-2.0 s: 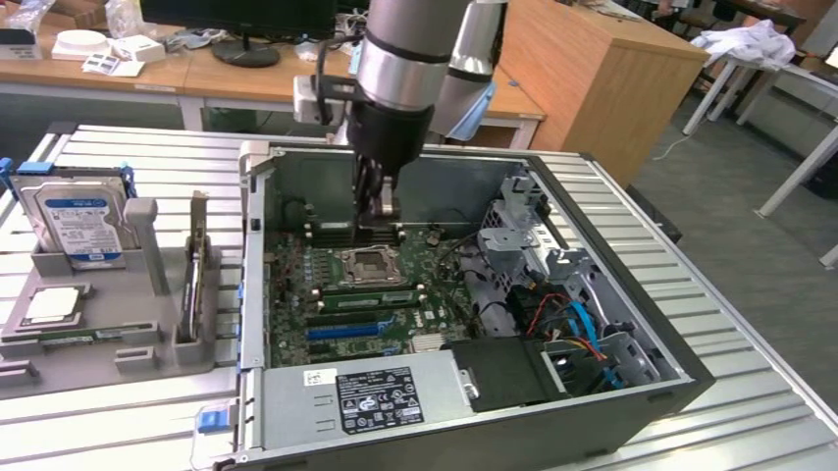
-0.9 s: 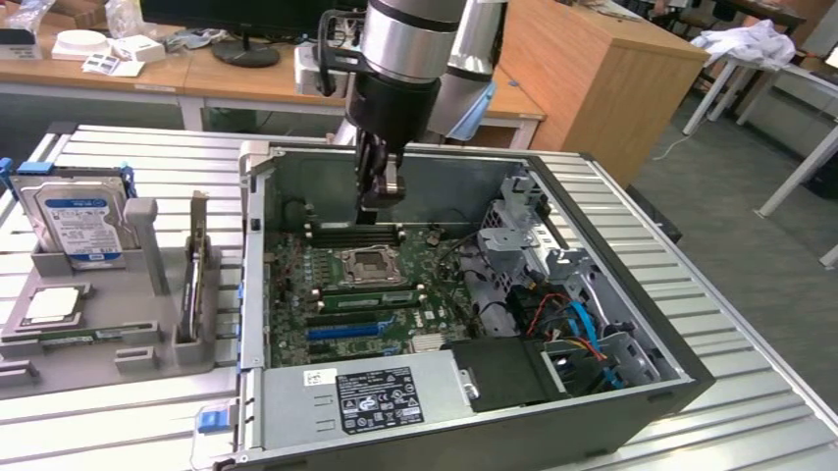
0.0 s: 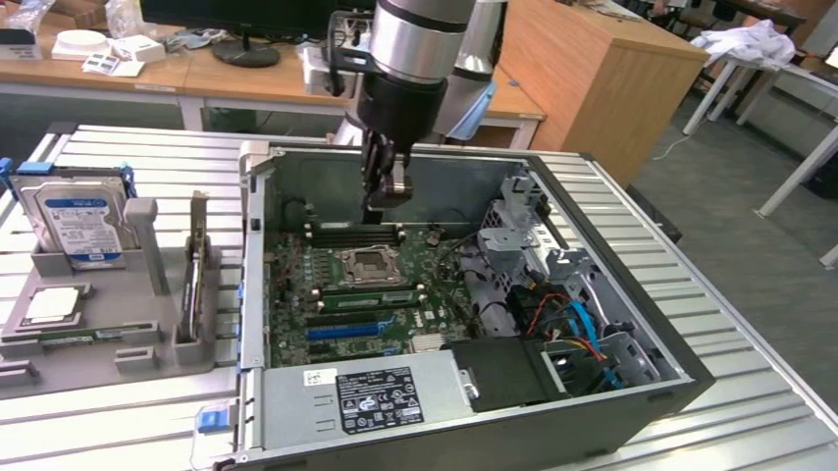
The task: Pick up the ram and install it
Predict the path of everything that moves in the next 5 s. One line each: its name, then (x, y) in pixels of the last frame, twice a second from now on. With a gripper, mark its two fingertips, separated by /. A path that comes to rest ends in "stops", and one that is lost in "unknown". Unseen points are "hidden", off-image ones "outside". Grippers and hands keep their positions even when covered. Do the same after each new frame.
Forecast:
black robot gripper: (372, 224)/(372, 221) (385, 223)/(385, 220) (395, 222)/(395, 220) (405, 222)/(405, 220) stops

